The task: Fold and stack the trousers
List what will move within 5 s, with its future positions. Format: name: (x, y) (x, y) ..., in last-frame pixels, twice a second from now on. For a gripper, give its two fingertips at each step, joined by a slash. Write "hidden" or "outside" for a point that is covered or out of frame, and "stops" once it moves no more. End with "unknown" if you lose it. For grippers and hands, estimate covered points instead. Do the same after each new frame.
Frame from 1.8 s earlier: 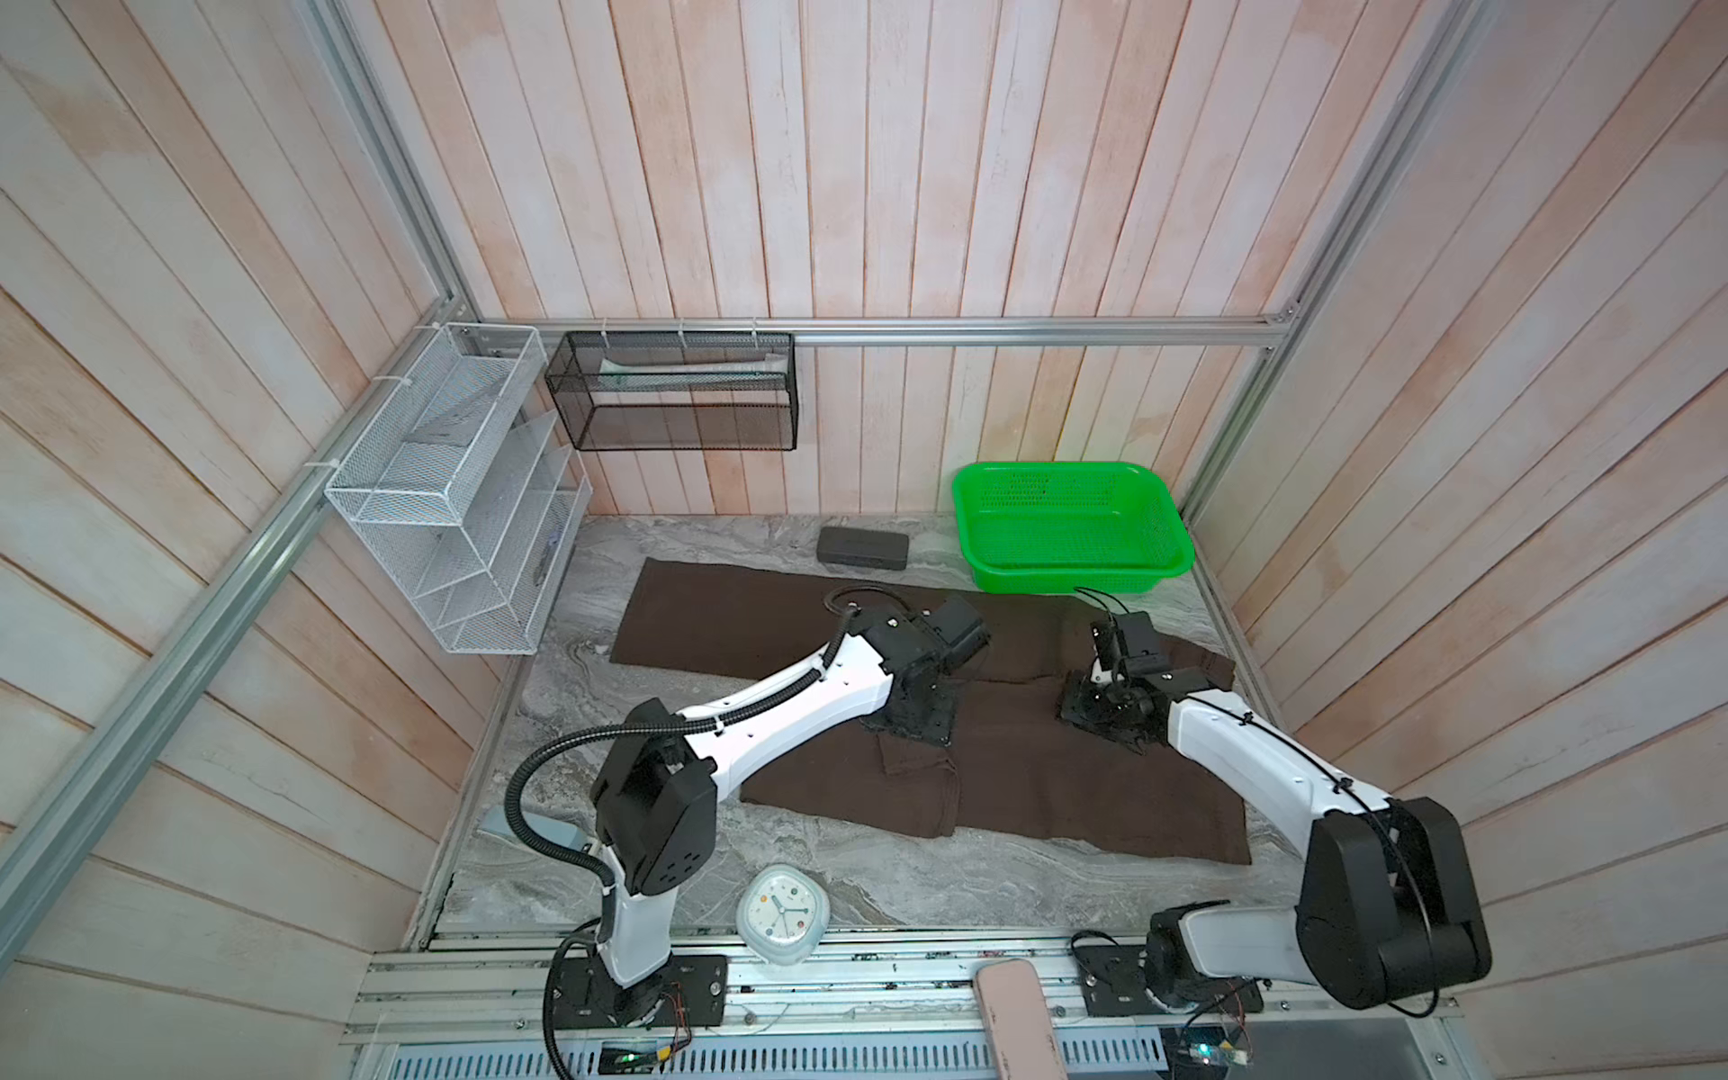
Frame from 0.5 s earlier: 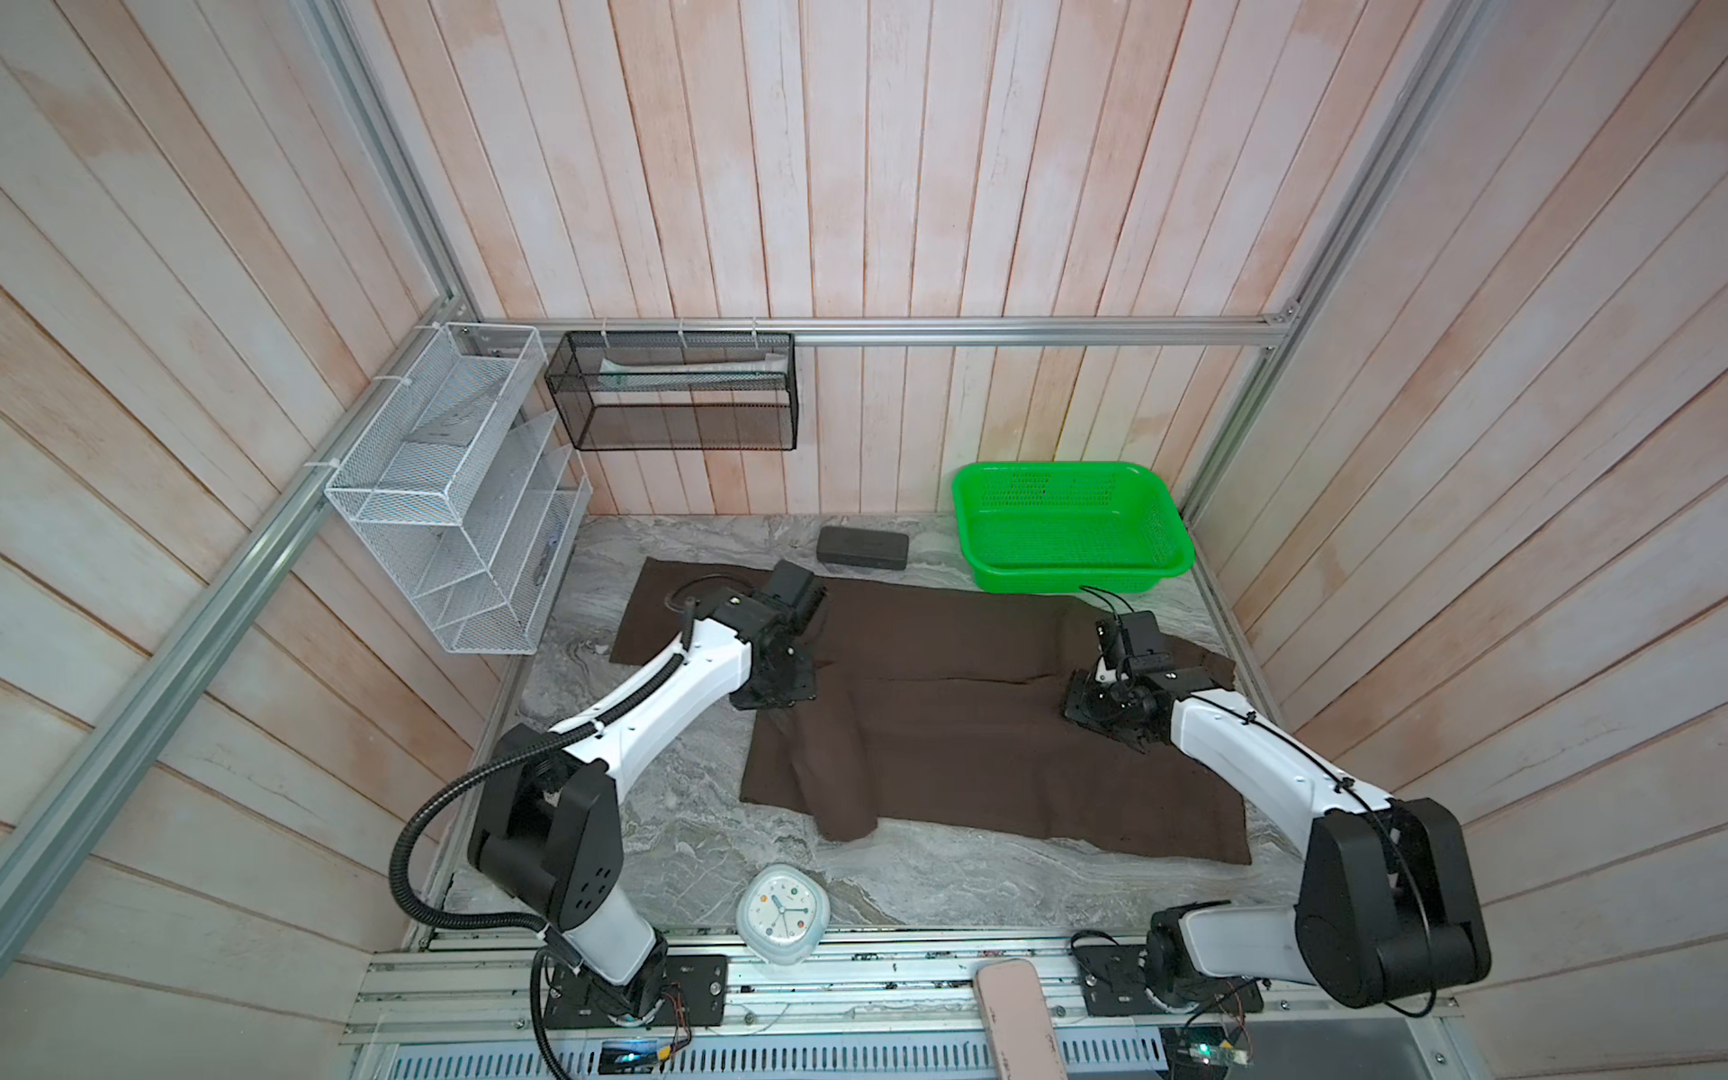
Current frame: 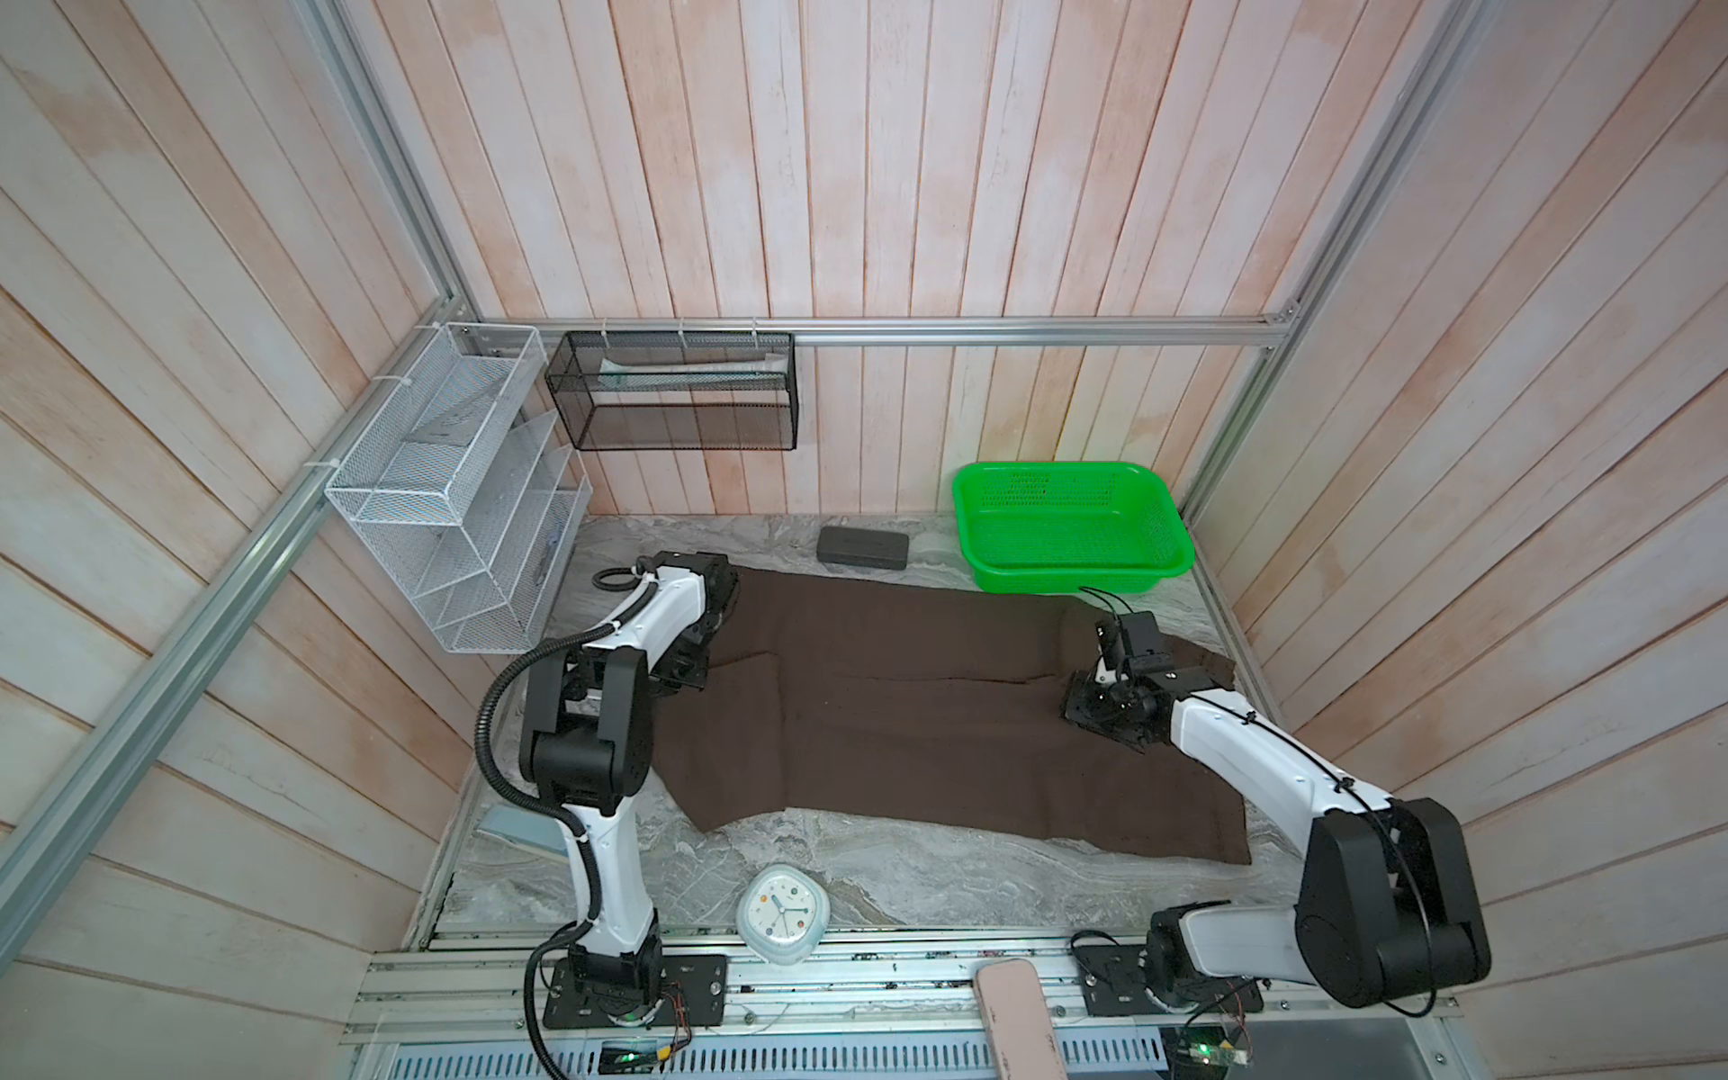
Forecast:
robot's left gripper: (646, 696)/(647, 696) (591, 665)/(591, 665) (610, 644)/(643, 656) (702, 737)/(738, 741) (722, 725)/(760, 728) (703, 646)/(742, 642) (684, 631)/(722, 623) (672, 616)/(709, 607) stops
robot's right gripper: (1063, 705)/(1094, 716) (1062, 705)/(1093, 716) (1071, 702)/(1106, 715) (1088, 713)/(1122, 730) (1109, 690)/(1148, 711) (1213, 659)/(1243, 695) (1200, 662)/(1221, 693) (1198, 618)/(1218, 648) (1239, 594)/(1266, 628) (1220, 616)/(1249, 648) (1207, 619)/(1230, 645)

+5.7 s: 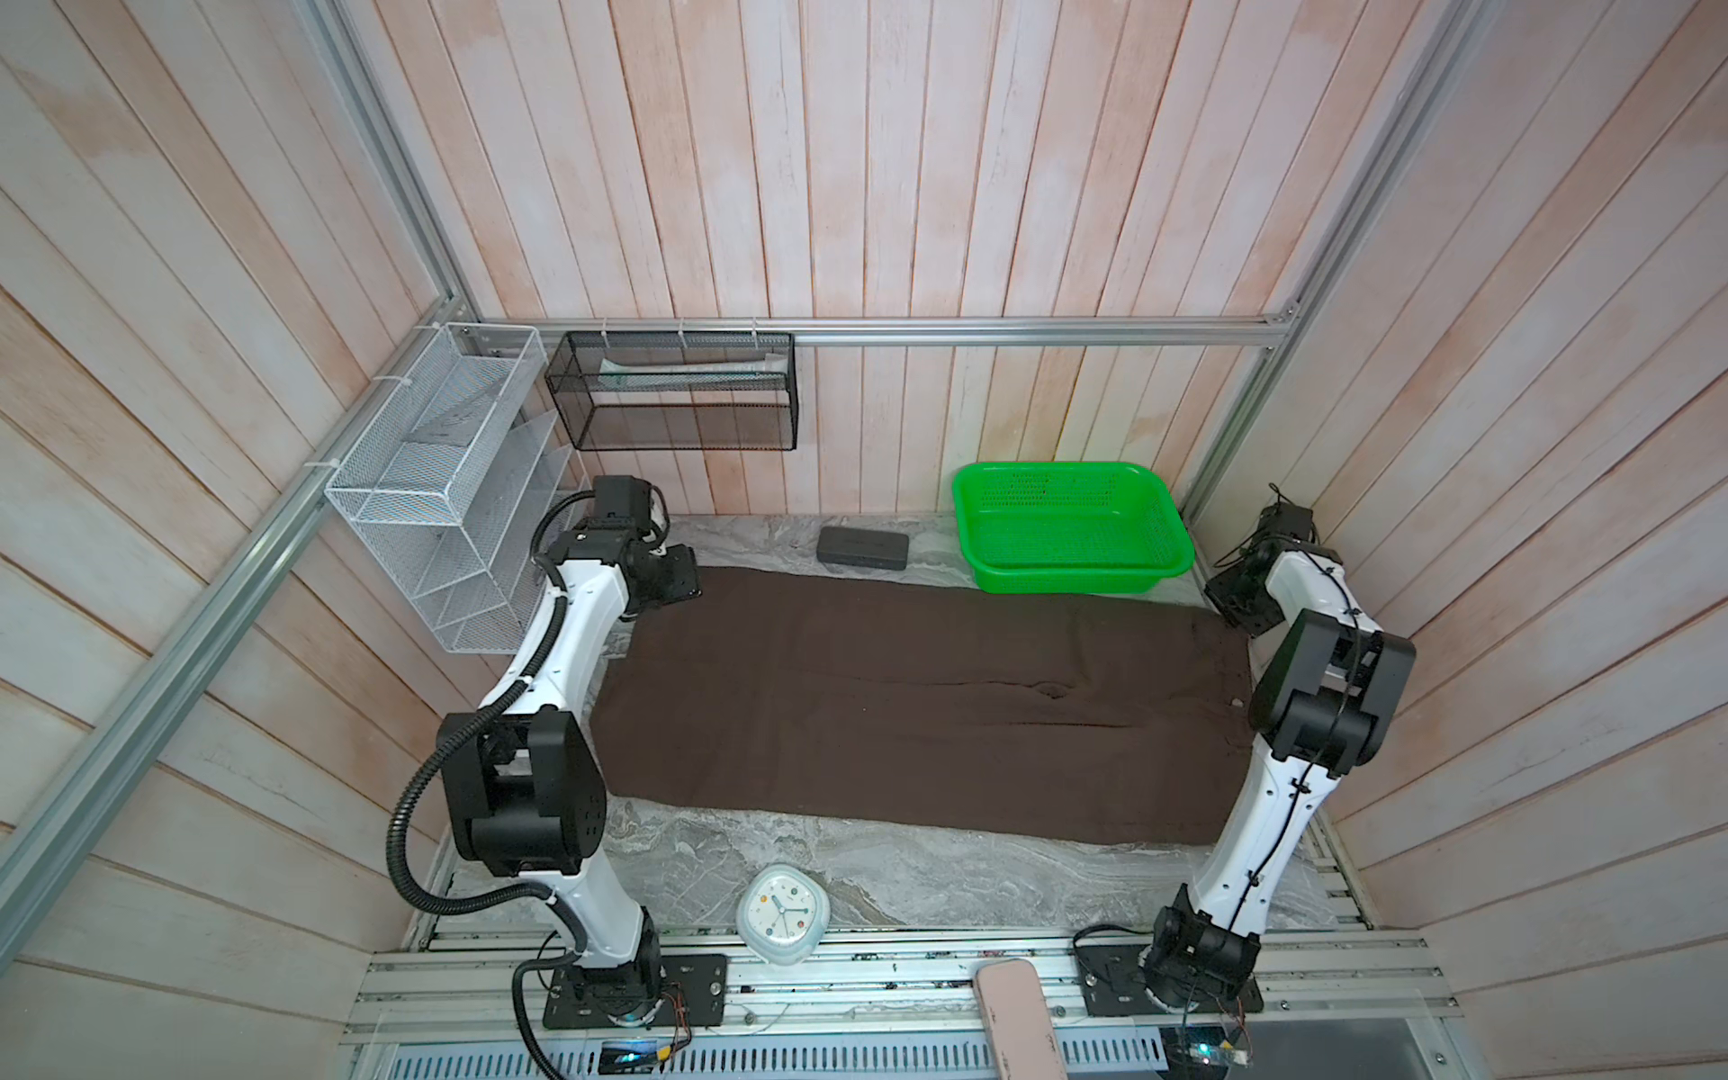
robot's left gripper: (658, 592)/(696, 581) (647, 575)/(680, 557) (653, 562)/(684, 545) (642, 550)/(673, 536) (652, 573)/(676, 564) (666, 577)/(667, 577) (588, 486)/(589, 485) (560, 553)/(562, 552) (563, 559)/(565, 558) stops
robot's right gripper: (1225, 613)/(1226, 614) (1225, 625)/(1227, 626) (1205, 620)/(1206, 621) (1191, 617)/(1192, 618) (1192, 617)/(1193, 618) (1192, 619)/(1193, 620) (1205, 582)/(1206, 583) (1218, 537)/(1219, 538) (1211, 557)/(1212, 557) (1219, 503)/(1220, 504) (1225, 515)/(1226, 516)

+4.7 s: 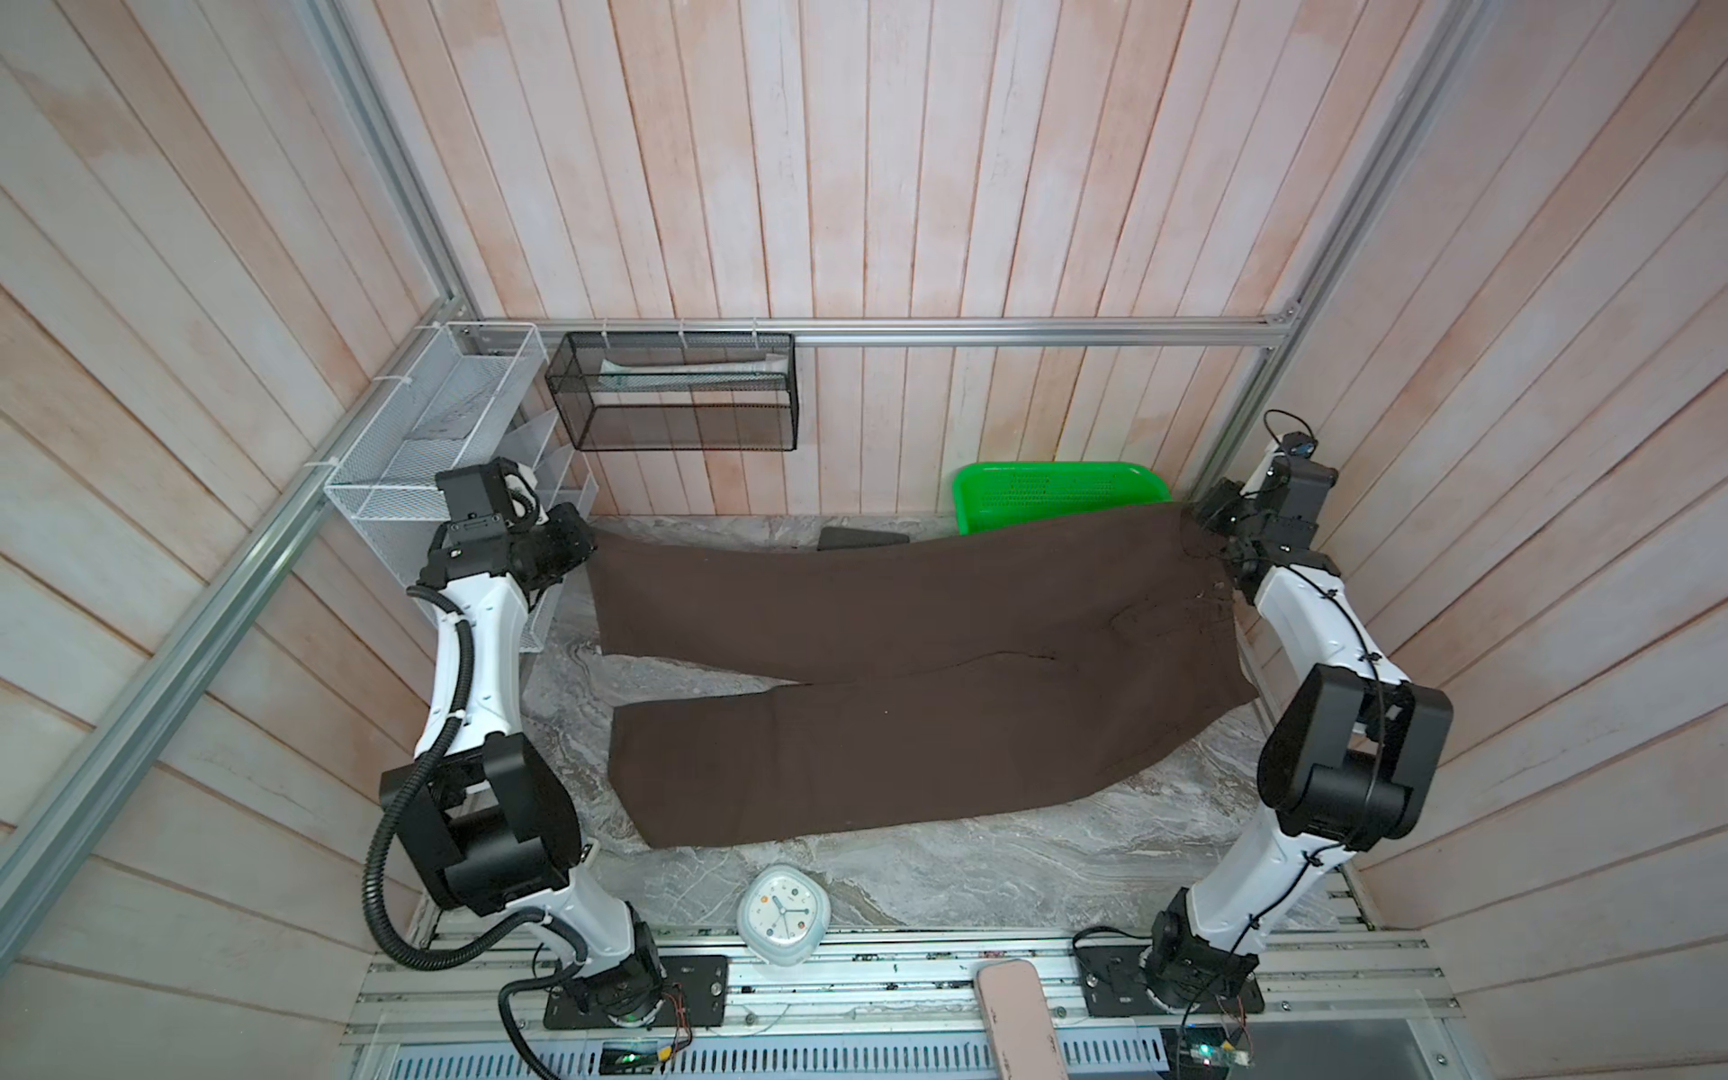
brown trousers: (923, 672) (914, 686) (902, 717) (899, 736) (901, 749) (910, 753) (910, 753) (910, 753) (910, 753) (916, 747) (941, 719)
robot's left gripper: (579, 533)/(580, 532) (575, 567)/(576, 566) (523, 602)/(525, 601) (546, 650)/(547, 649) (531, 692)/(532, 690) (530, 725)/(546, 708) (524, 706)/(552, 675) (620, 739)/(641, 711) (706, 801)/(727, 769) (703, 786)/(722, 754) (695, 713)/(714, 685)
robot's right gripper: (1219, 488)/(1220, 488) (1237, 553)/(1238, 554) (1250, 590)/(1251, 590) (1268, 632)/(1269, 633) (1301, 669)/(1302, 669) (1287, 697)/(1311, 709) (1301, 656)/(1345, 684) (1201, 673)/(1223, 699) (1006, 670)/(1032, 683) (962, 716)/(988, 726) (965, 668)/(989, 680)

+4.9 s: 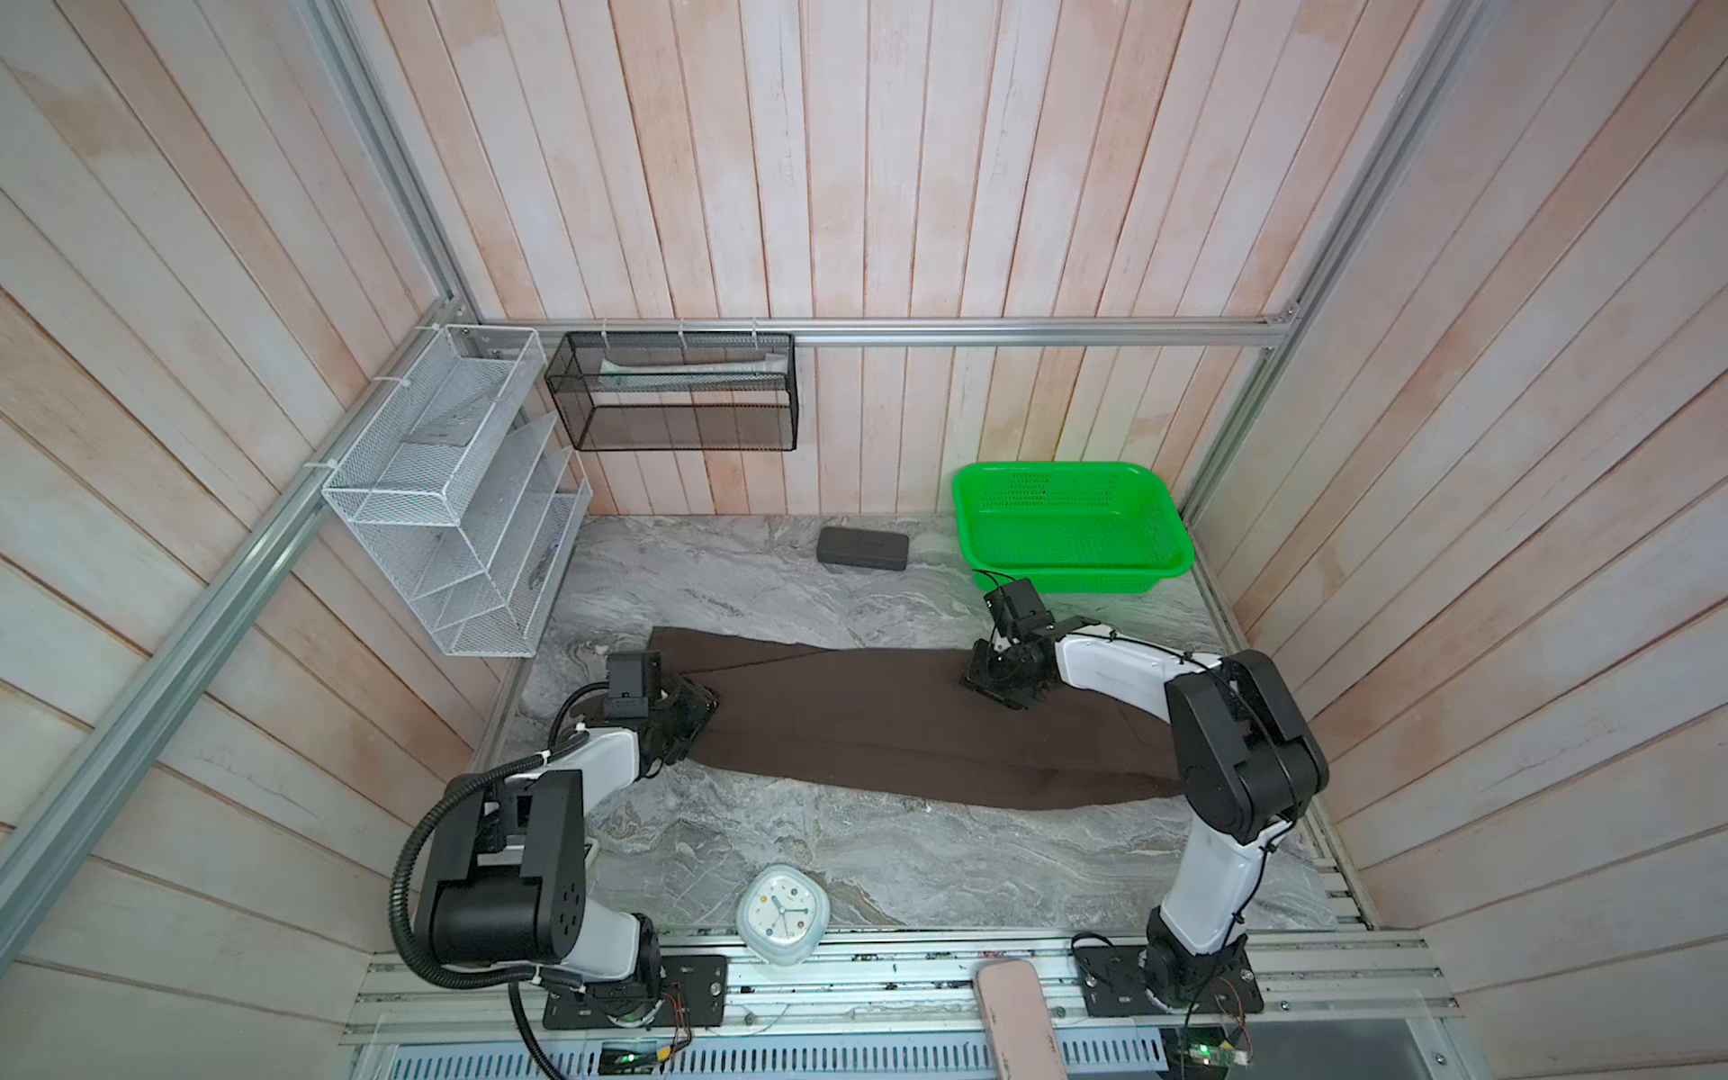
robot's left gripper: (696, 725)/(715, 696) (681, 702)/(705, 673) (603, 706)/(628, 668) (610, 725)/(630, 689) (631, 687)/(631, 685) (812, 545)/(814, 545) (947, 645)/(948, 647) (1085, 596)/(1086, 599) (1045, 752)/(1061, 787) (990, 734)/(1028, 760) (967, 815)/(1004, 814)
robot's right gripper: (962, 681)/(987, 692) (983, 631)/(1011, 645) (1086, 659)/(1114, 682) (1092, 659)/(1120, 682) (1091, 657)/(1118, 680) (1092, 654)/(1119, 676) (1098, 652)/(1125, 674) (1133, 636)/(1161, 659) (1147, 638)/(1174, 662) stops

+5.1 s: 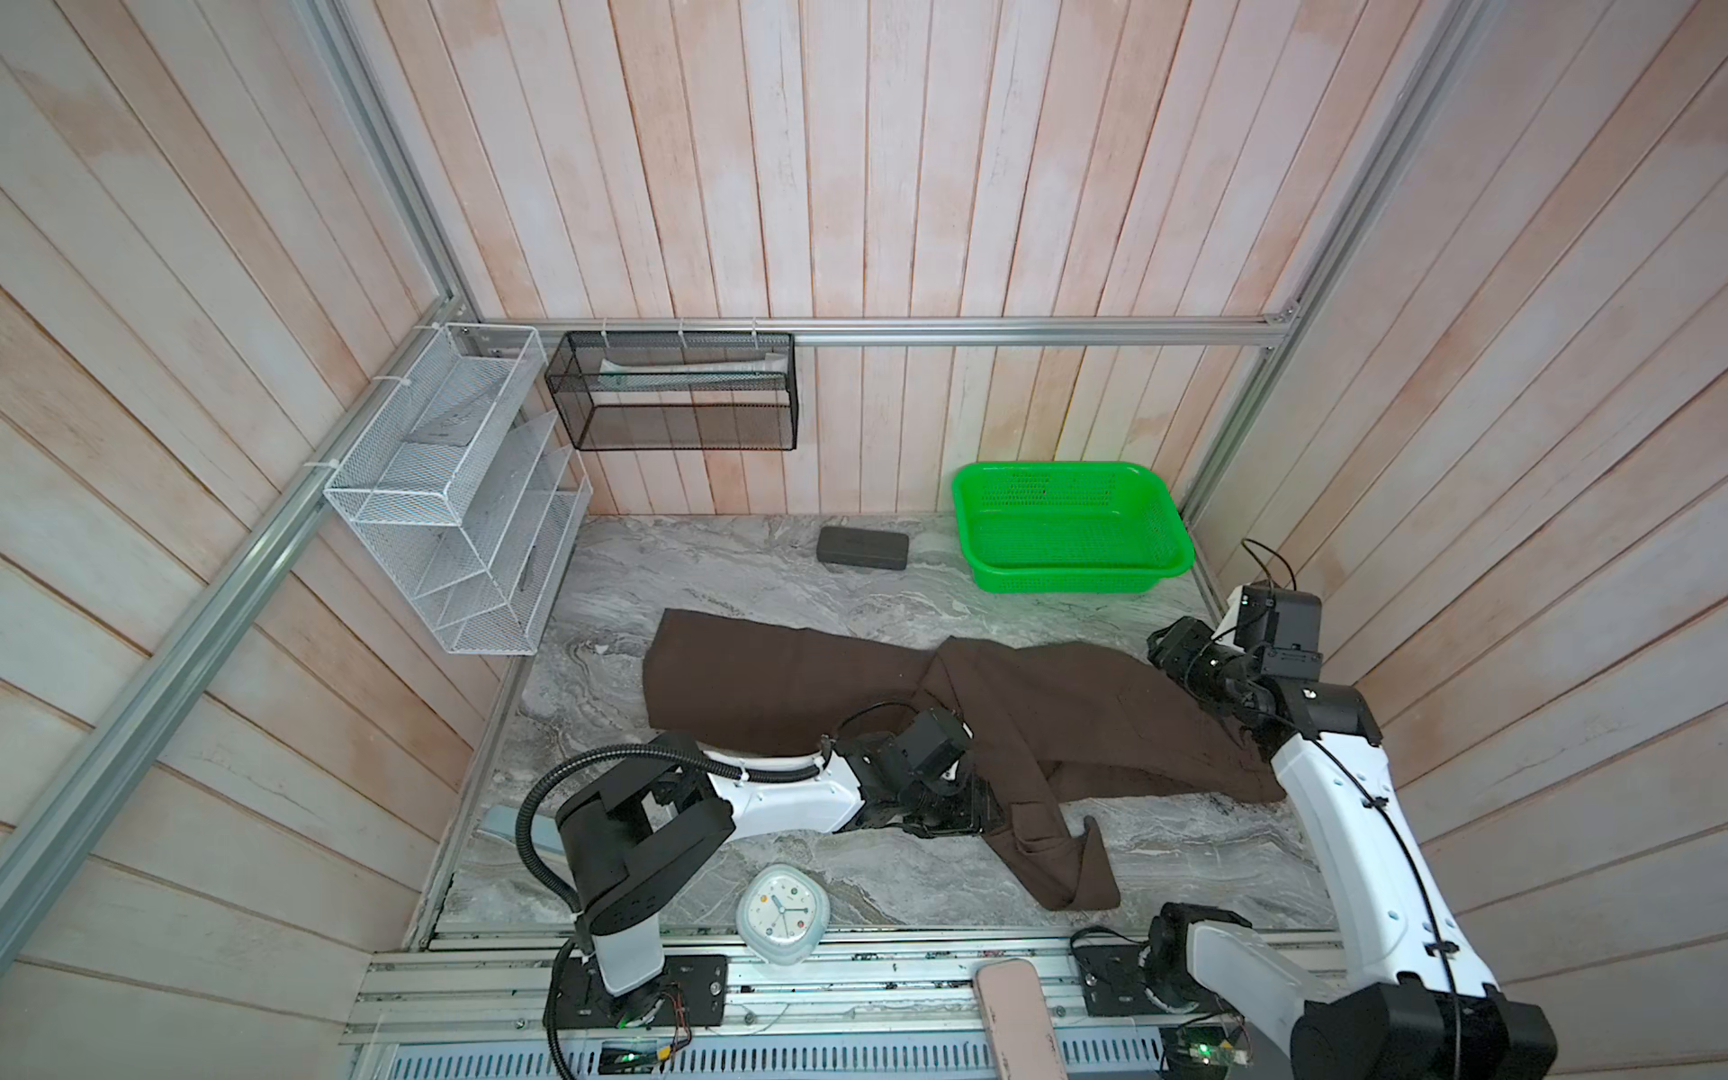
brown trousers: (972, 726) (972, 726) (969, 725) (960, 715) (948, 706) (941, 704) (943, 710) (945, 713) (941, 708) (931, 701) (924, 698)
robot's left gripper: (969, 824)/(1004, 821) (984, 845)/(1008, 842) (1007, 828)/(1008, 828) (875, 628)/(876, 628) (729, 621)/(730, 621) (721, 580)/(743, 584) (701, 610)/(751, 608) (747, 675)/(795, 665) (739, 661)/(740, 660) (648, 592)/(649, 591) (639, 598)/(640, 597)
robot's right gripper: (1152, 637)/(1181, 661) (1150, 642)/(1178, 667) (1150, 642)/(1178, 667) (1146, 641)/(1173, 665) (1111, 647)/(1138, 670) (1079, 652)/(1107, 673) (1079, 650)/(1107, 670) (1075, 650)/(1104, 670) (1075, 650)/(1103, 671) (1044, 675)/(1072, 696) (1038, 737)/(1062, 769)

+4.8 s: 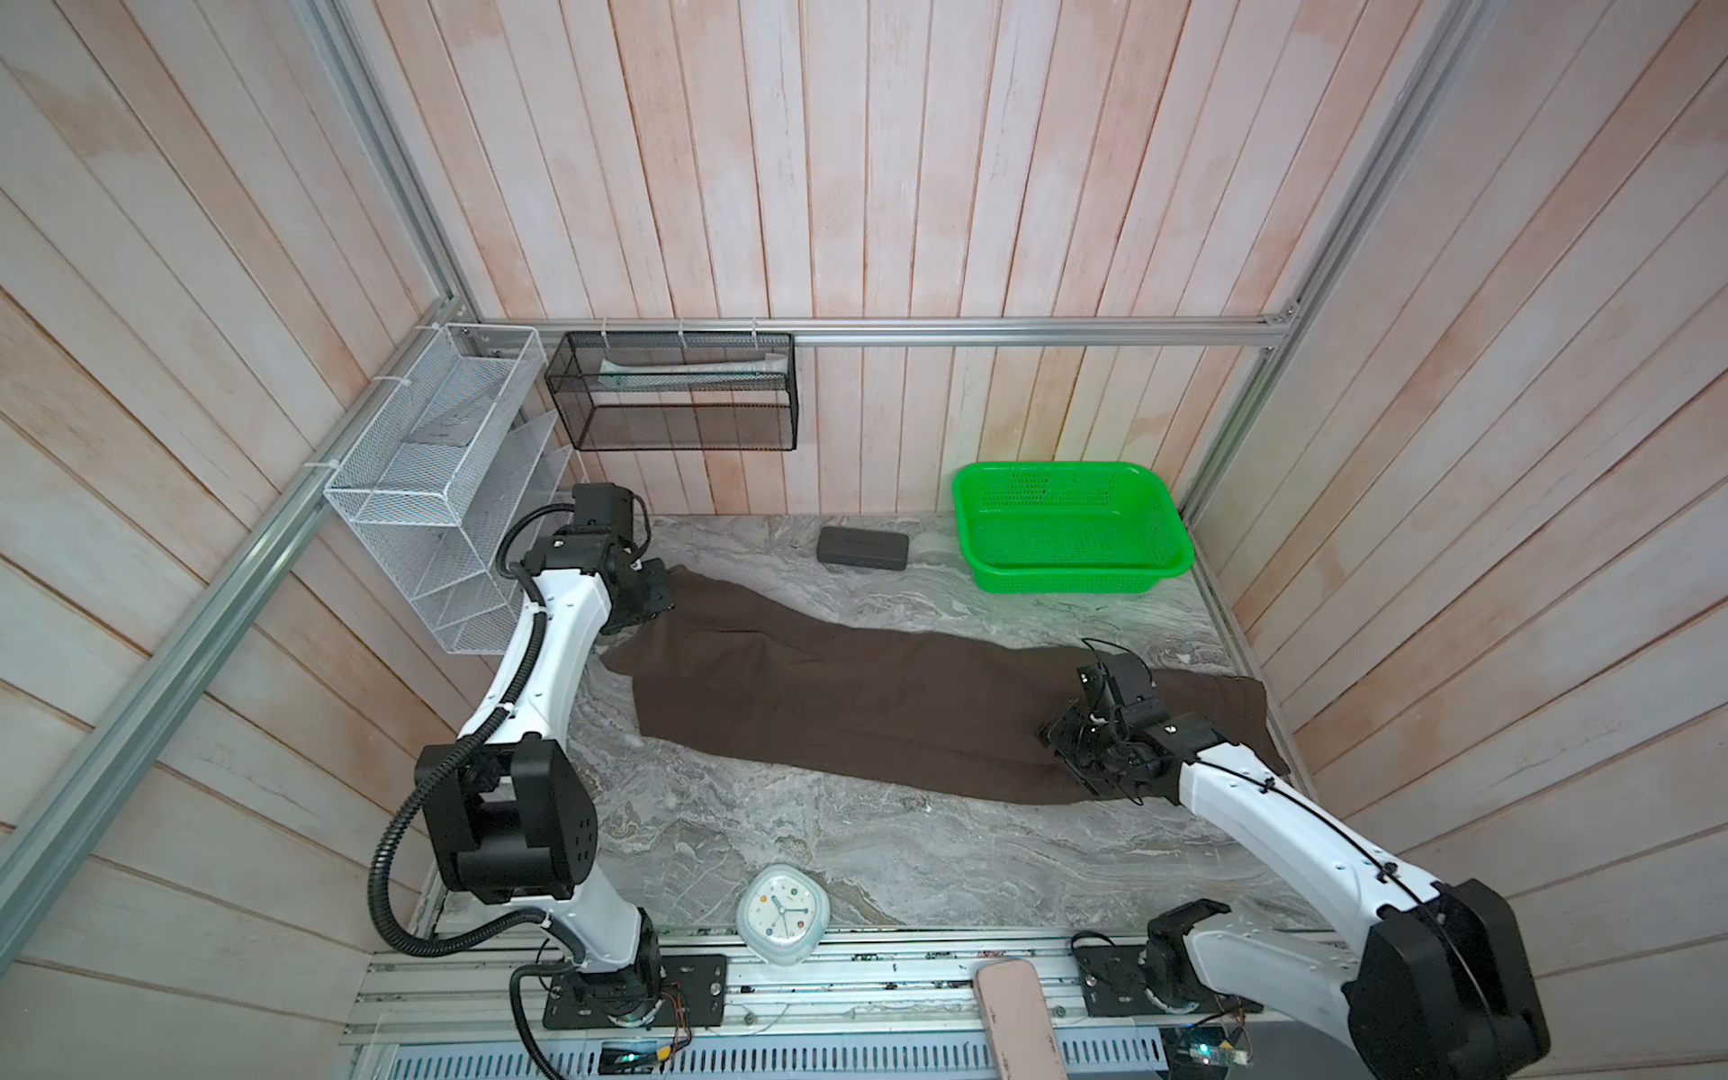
brown trousers: (926, 699) (921, 697) (921, 697) (913, 688) (921, 700) (929, 710) (934, 713) (935, 713) (949, 714) (999, 721) (997, 719)
robot's left gripper: (646, 607)/(647, 606) (631, 598)/(632, 597) (627, 597)/(628, 597) (594, 573)/(595, 573) (615, 628)/(616, 628) (595, 631)/(633, 619) (608, 701)/(661, 674) (631, 725)/(662, 693) (669, 689)/(669, 689) (823, 711)/(842, 716) (784, 658)/(827, 659)
robot's right gripper: (1039, 732)/(1065, 761) (1039, 740)/(1060, 772) (1044, 745)/(1049, 754) (1065, 750)/(1065, 750) (1058, 786)/(1059, 786) (1063, 777)/(1080, 796) (1043, 720)/(1068, 744) (1035, 710)/(1061, 733) stops

